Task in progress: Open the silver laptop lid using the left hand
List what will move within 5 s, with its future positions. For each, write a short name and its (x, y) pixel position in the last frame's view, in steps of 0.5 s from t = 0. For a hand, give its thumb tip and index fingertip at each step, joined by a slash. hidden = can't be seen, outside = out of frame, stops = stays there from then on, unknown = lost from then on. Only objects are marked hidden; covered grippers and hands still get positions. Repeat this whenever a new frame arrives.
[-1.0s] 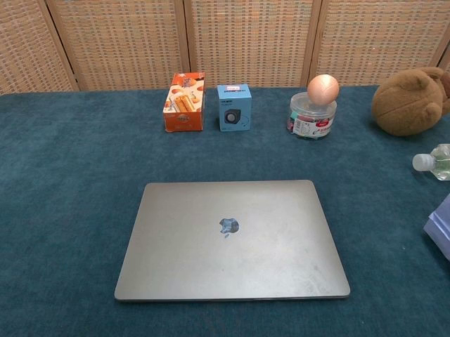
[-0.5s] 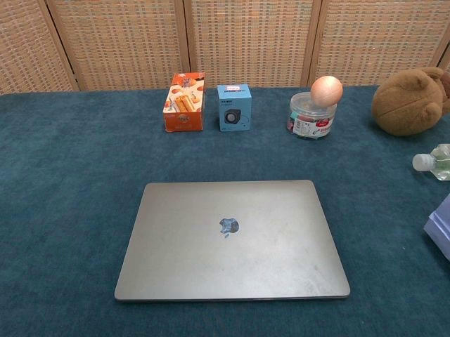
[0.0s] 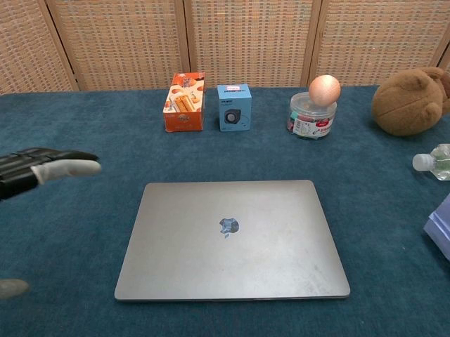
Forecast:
silver laptop: (231, 240) (231, 240) (231, 240) (231, 240) (232, 239) (232, 233) (232, 218) (232, 203) (232, 200) (231, 197) (231, 196)
left robot hand: (27, 286)/(99, 168) (154, 318)/(237, 228) (201, 315)/(279, 230) (222, 310)/(295, 227) (239, 305)/(307, 226) (248, 286)/(307, 220) (246, 240)/(301, 187) (240, 180)/(291, 134) (237, 171)/(287, 125) (234, 158)/(283, 111) (231, 152)/(280, 104)
right robot hand: outside outside outside outside outside outside outside outside outside (421, 218)/(361, 211) (379, 227)/(323, 233)

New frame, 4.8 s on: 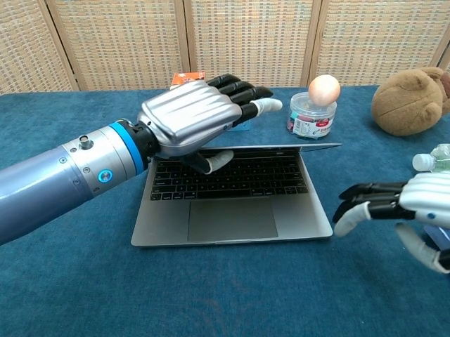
silver laptop: (231, 196) (231, 195) (229, 192) (230, 189) (230, 174) (229, 157) (227, 148) stops
left robot hand: (232, 153)/(281, 105) (231, 151)/(278, 103) (225, 147)/(271, 100) (225, 143)/(271, 95) (225, 119)/(270, 69) (225, 88)/(265, 38) (221, 67)/(254, 19) (216, 59)/(246, 13) (220, 48)/(247, 5) (224, 41)/(250, 0) outside
right robot hand: (399, 227)/(338, 233) (350, 228)/(300, 232) (337, 222)/(293, 228) (332, 225)/(292, 232) (331, 230)/(291, 237) (328, 232)/(289, 238) (322, 234)/(282, 241) (323, 230)/(283, 237) (327, 212)/(284, 218) (359, 168)/(309, 168) (402, 119)/(346, 114)

